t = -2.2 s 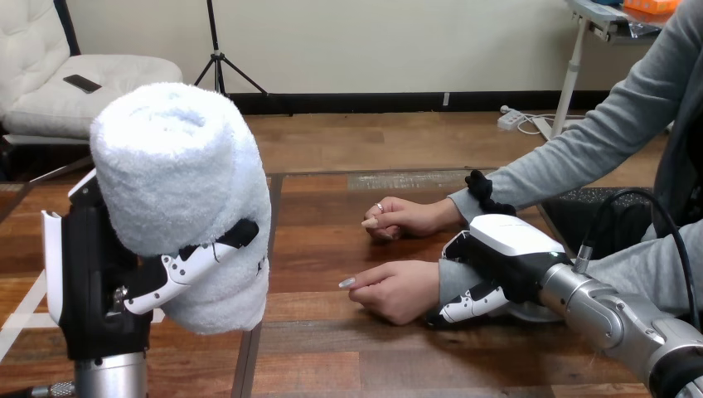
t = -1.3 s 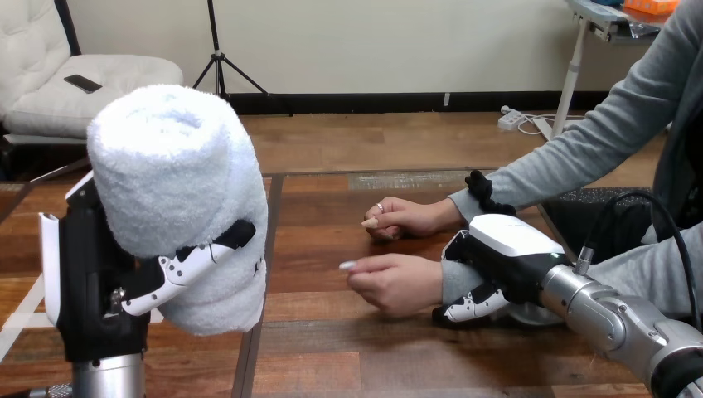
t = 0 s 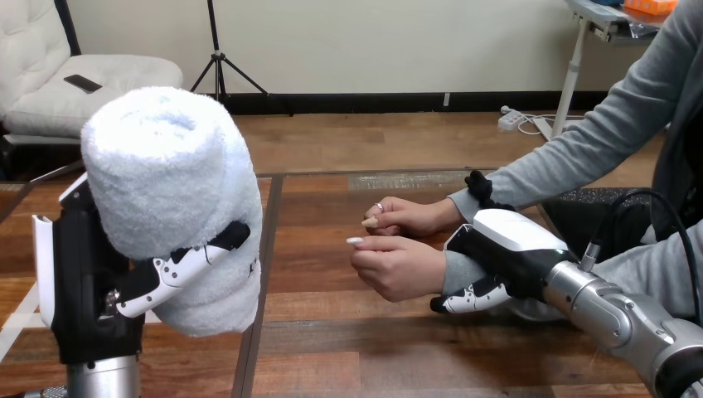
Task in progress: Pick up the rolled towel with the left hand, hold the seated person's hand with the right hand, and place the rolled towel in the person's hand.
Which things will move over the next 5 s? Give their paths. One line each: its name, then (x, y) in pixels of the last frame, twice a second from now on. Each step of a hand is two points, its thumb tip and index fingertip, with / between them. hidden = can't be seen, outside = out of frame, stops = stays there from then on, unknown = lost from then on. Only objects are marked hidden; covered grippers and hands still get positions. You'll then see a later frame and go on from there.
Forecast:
white rolled towel: (176, 211) (176, 211) (177, 211) (177, 211) (180, 211) (185, 206) (198, 196) (223, 187) (248, 178) (264, 182) (278, 189)
left robot hand: (246, 229)/(198, 170) (246, 229)/(198, 170) (247, 229)/(198, 170) (247, 229)/(199, 170) (249, 229)/(202, 170) (254, 223)/(207, 165) (263, 212)/(220, 153) (281, 201)/(239, 141) (300, 189)/(258, 130) (311, 190)/(272, 135) (321, 193)/(285, 144)
right robot hand: (432, 305)/(448, 262) (431, 303)/(448, 260) (431, 302)/(448, 259) (431, 301)/(448, 257) (427, 298)/(445, 254) (424, 294)/(443, 248) (420, 289)/(438, 243) stops
human hand on the left: (348, 241)/(351, 259) (347, 237)/(349, 257) (347, 234)/(347, 255) (346, 231)/(345, 253) (341, 228)/(327, 250) (338, 222)/(314, 255) (334, 214)/(309, 254) (331, 214)/(311, 259) (329, 213)/(313, 264) (336, 202)/(308, 258) (345, 189)/(301, 250)

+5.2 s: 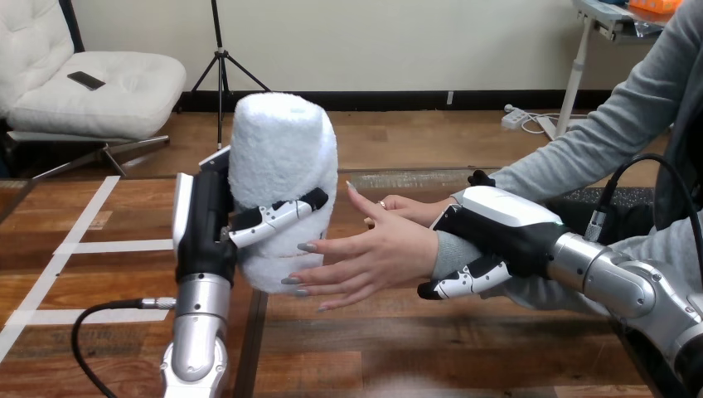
white rolled towel: (283, 192) (287, 183) (290, 174) (295, 166) (306, 164) (319, 164) (323, 166) (324, 169) (326, 171) stops
left robot hand: (325, 195)/(290, 147) (329, 185)/(293, 138) (332, 176)/(295, 128) (337, 168)/(300, 121) (349, 168)/(311, 122) (362, 168)/(323, 124) (367, 170)/(328, 127) (368, 171)/(329, 130) (370, 172)/(330, 133) stops
human hand on the left: (348, 184)/(299, 246) (347, 184)/(296, 245) (345, 185)/(294, 244) (345, 187)/(292, 243) (353, 193)/(291, 241) (359, 198)/(293, 240) (360, 201)/(297, 243) stops

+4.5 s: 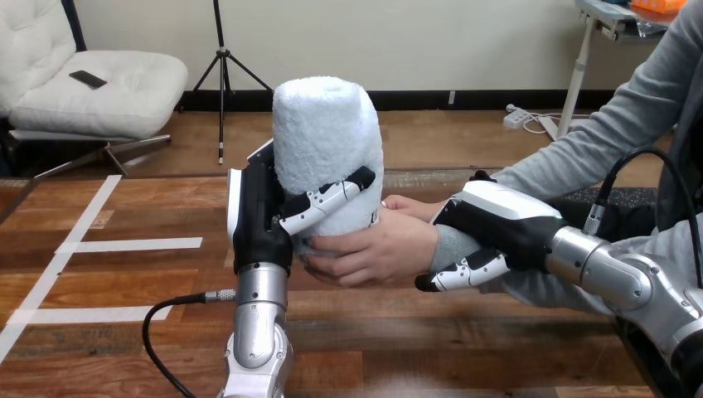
white rolled towel: (327, 174) (329, 174) (330, 174) (333, 174) (339, 163) (341, 157) (339, 159) (337, 160) (339, 164) (341, 167) (341, 170)
left robot hand: (371, 174)/(332, 135) (372, 174)/(333, 135) (374, 174)/(334, 136) (373, 172)/(336, 136) (367, 154)/(338, 122) (353, 141)/(327, 109) (334, 155)/(307, 110) (305, 164)/(282, 113) (269, 164)/(254, 106) (243, 165)/(236, 105) (234, 175)/(233, 113)
right robot hand: (417, 284)/(433, 240) (417, 284)/(433, 240) (417, 285)/(433, 240) (417, 286)/(433, 239) (417, 285)/(433, 238) (416, 285)/(432, 237) (413, 287)/(429, 233) (411, 282)/(424, 222) (411, 271)/(416, 215) (415, 256)/(413, 208) (423, 236)/(418, 197)
human hand on the left: (362, 204)/(308, 241) (363, 204)/(308, 241) (364, 205)/(309, 241) (366, 205)/(312, 240) (368, 201)/(314, 232) (368, 200)/(315, 228) (367, 200)/(313, 230) (365, 199)/(313, 230) (366, 200)/(316, 229) (367, 202)/(318, 230) (368, 206)/(321, 234)

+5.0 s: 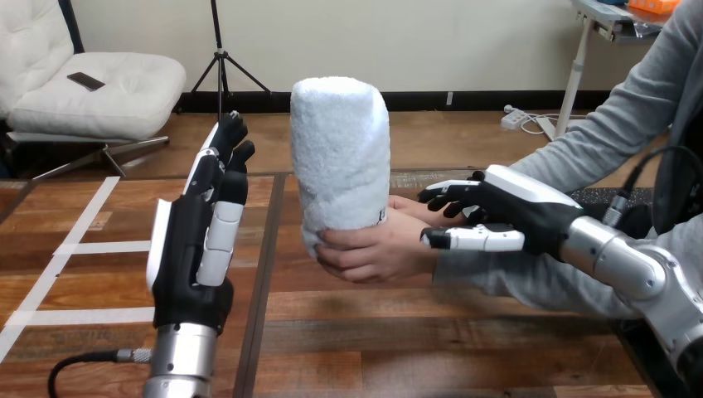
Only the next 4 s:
white rolled towel: (341, 170) (338, 175) (337, 183) (342, 198) (354, 214) stops
left robot hand: (234, 175)/(233, 113) (221, 183)/(225, 120) (204, 194)/(217, 129) (191, 202)/(212, 137) (189, 209)/(213, 142) (193, 209)/(218, 139) (195, 208)/(222, 135) stops
right robot hand: (423, 236)/(418, 197) (444, 219)/(431, 179) (472, 200)/(444, 155) (496, 200)/(445, 139) (517, 212)/(440, 139) (539, 214)/(442, 140) (558, 213)/(444, 139) (569, 214)/(446, 136) (571, 216)/(444, 133)
human hand on the left: (368, 206)/(321, 234) (365, 209)/(319, 239) (364, 216)/(319, 247) (366, 230)/(323, 262) (372, 245)/(330, 274) stops

